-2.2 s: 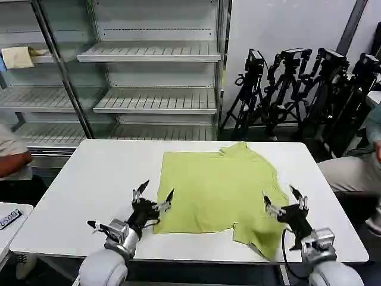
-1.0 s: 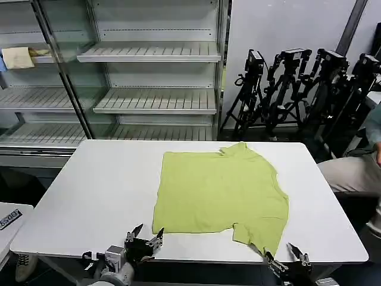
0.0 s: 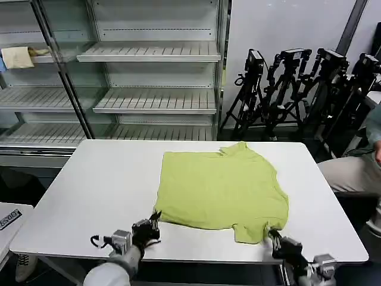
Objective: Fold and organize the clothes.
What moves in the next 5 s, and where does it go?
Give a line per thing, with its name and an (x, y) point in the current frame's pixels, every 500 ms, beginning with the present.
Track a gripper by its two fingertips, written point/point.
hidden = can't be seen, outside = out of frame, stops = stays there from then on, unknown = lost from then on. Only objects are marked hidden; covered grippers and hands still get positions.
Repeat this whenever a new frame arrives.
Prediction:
lime green T-shirt: (221, 192) (220, 183) (219, 176) (219, 176) (219, 176) (219, 176) (217, 183) (215, 194) (212, 204) stops
robot's left gripper: (160, 207)/(160, 207) (163, 183)/(163, 183) (154, 177)/(172, 179) (150, 178)/(168, 181) (162, 188)/(162, 188) (161, 195)/(161, 195) (160, 198)/(160, 198) (144, 215)/(145, 215) (126, 216)/(148, 220) (142, 183)/(162, 187) (149, 165)/(166, 168)
robot's right gripper: (265, 207)/(265, 207) (260, 180)/(260, 180) (248, 171)/(266, 169) (254, 175)/(272, 173) (275, 193)/(275, 193) (274, 196)/(274, 196) (273, 204)/(273, 204) (272, 221)/(272, 221) (264, 216)/(287, 210) (254, 174)/(274, 171) (240, 159)/(257, 158)

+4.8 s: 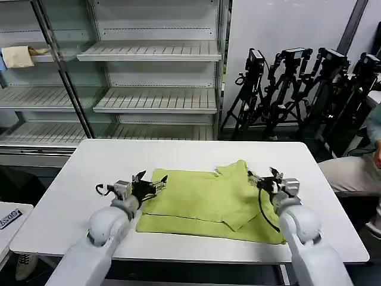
lime green T-shirt: (212, 206) (212, 206) (212, 205) (211, 204) (211, 205) (209, 210) (210, 215) (211, 217) (211, 217) (212, 217) (196, 215)
robot's left gripper: (148, 170)/(166, 173) (146, 166)/(162, 169) (153, 170)/(153, 170) (156, 172)/(157, 172) (154, 171)/(154, 171) (147, 183)/(147, 183) (149, 196)/(150, 196) (141, 197)/(160, 202) (142, 196)/(162, 198) (156, 204)/(156, 204) (150, 203)/(150, 203)
robot's right gripper: (244, 163)/(262, 161) (235, 159)/(252, 158) (239, 160)/(239, 160) (237, 161)/(237, 161) (243, 162)/(243, 162) (250, 180)/(250, 180) (258, 190)/(258, 190) (250, 194)/(271, 192) (254, 195)/(276, 192) (259, 196)/(283, 194) (259, 196)/(282, 193)

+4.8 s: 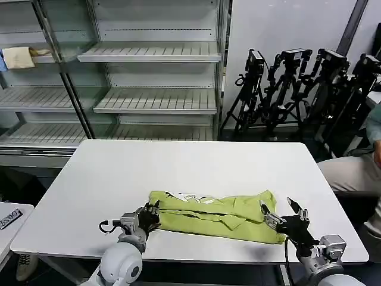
lime green T-shirt: (213, 217) (170, 212) (158, 211) (167, 211) (170, 212) (171, 212) (171, 212) (154, 209) (125, 203) (90, 195) (126, 205)
robot's left gripper: (155, 203)/(155, 203) (120, 200)/(120, 200) (94, 184)/(95, 184) (160, 189)/(160, 189) (176, 187)/(196, 195) (180, 177)/(201, 183) (135, 188)/(156, 190) (147, 205)/(148, 205) (142, 206)/(143, 206) (71, 180)/(71, 180) (137, 193)/(137, 194)
robot's right gripper: (259, 197)/(283, 194) (257, 194)/(280, 191) (259, 193)/(283, 190) (268, 194)/(293, 191) (270, 193)/(295, 191) (270, 193)/(295, 191) (266, 192)/(290, 190) (266, 191)/(291, 188) (265, 189)/(290, 185) (262, 186)/(286, 183) (268, 187)/(293, 184)

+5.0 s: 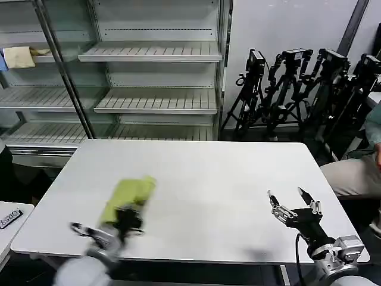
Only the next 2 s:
lime green T-shirt: (126, 205) (165, 206) (188, 207) stops
robot's left gripper: (137, 193)/(137, 194) (185, 190)/(206, 195) (195, 170)/(217, 176) (129, 159)/(151, 164) (113, 154)/(135, 160)
robot's right gripper: (268, 187)/(293, 184) (277, 179)/(302, 176) (274, 171)/(298, 168) (266, 172)/(289, 168) (261, 170)/(285, 165)

